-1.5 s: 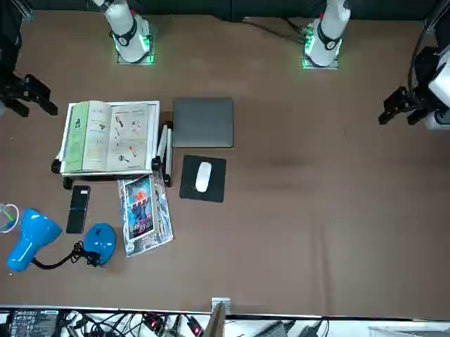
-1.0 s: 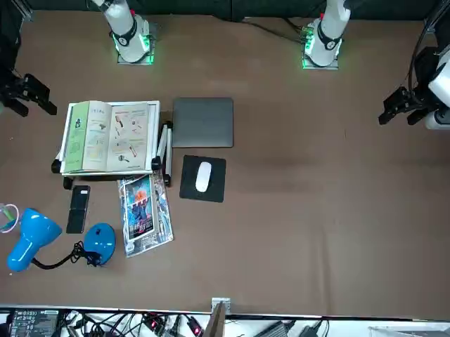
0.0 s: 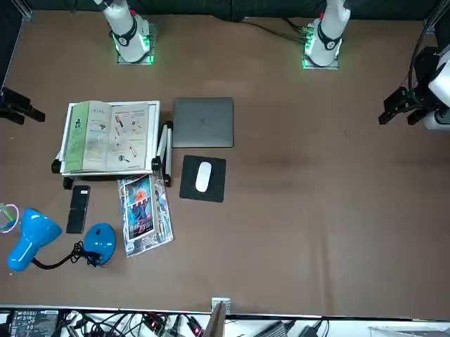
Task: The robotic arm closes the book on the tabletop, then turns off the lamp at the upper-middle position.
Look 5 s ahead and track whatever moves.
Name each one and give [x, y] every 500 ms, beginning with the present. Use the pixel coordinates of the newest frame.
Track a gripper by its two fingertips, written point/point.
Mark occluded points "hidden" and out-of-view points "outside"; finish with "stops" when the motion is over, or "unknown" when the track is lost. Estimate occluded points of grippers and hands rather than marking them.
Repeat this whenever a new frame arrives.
left gripper: [44, 119]/[22, 123] [51, 126]/[35, 131] [58, 132]/[48, 139] [67, 140]/[63, 146] [72, 143]/[68, 150] [74, 145]/[70, 151] [75, 146]/[71, 151] [76, 147]/[72, 152] [76, 147]/[74, 151] [76, 148]/[75, 151] [71, 147]/[70, 150]

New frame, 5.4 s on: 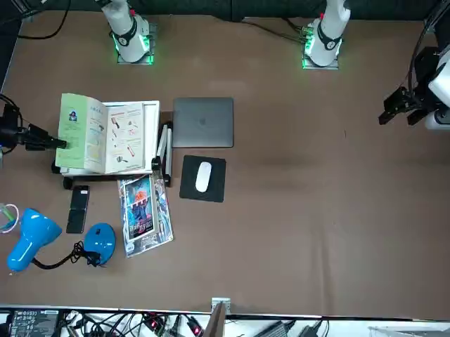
green illustrated book: [101, 135] [100, 132] [104, 132] [107, 131] [110, 130] [118, 129] [125, 130] stops
left gripper: [67, 143]/[66, 147] [70, 140]/[69, 144] [77, 139]/[77, 142] [83, 134]/[83, 137] [89, 128]/[89, 132] [103, 124]/[102, 128] [115, 126]/[115, 129] [121, 132]/[121, 135] [127, 134]/[126, 140] [132, 136]/[129, 143] [133, 136]/[129, 144]

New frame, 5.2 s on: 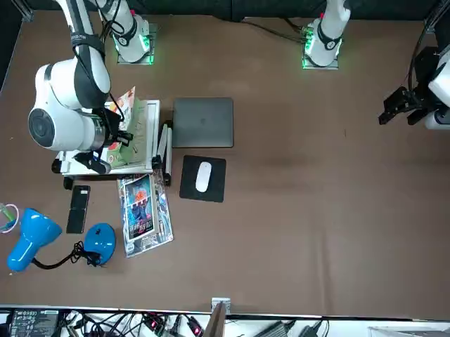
left gripper: [134, 136]/[129, 144] [136, 137]/[129, 145] [136, 137]/[130, 143] [135, 134]/[130, 139] [140, 129]/[138, 135] [146, 135]/[144, 141] [152, 143]/[149, 148] [156, 154]/[153, 158] [149, 179]/[145, 182] [140, 204]/[135, 207] [133, 216]/[129, 220]

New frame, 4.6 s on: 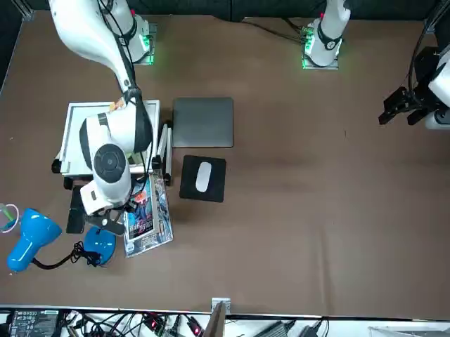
left gripper: [137, 206]/[133, 210] [132, 218]/[128, 222] [127, 223]/[122, 227] [123, 225]/[118, 228] [119, 226]/[115, 230] [115, 228]/[110, 231] [110, 229]/[106, 232] [108, 230]/[104, 232] stops

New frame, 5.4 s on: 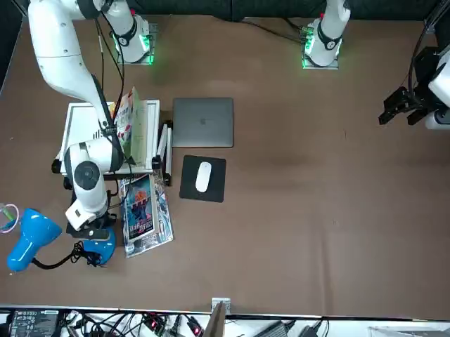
left gripper: [106, 230]/[102, 232] [106, 230]/[102, 232] [105, 230]/[101, 233] [106, 227]/[101, 230] [110, 224]/[106, 227] [122, 220]/[117, 224] [129, 220]/[126, 224] [125, 209]/[121, 217] [112, 191]/[110, 205] [95, 165]/[95, 184] [77, 135]/[80, 159]

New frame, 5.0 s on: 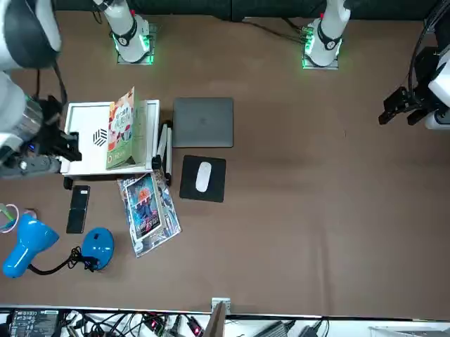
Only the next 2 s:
left gripper: [77, 135]/[80, 159] [74, 131]/[55, 133] [72, 119]/[49, 120] [70, 107]/[42, 108] [68, 99]/[38, 99]

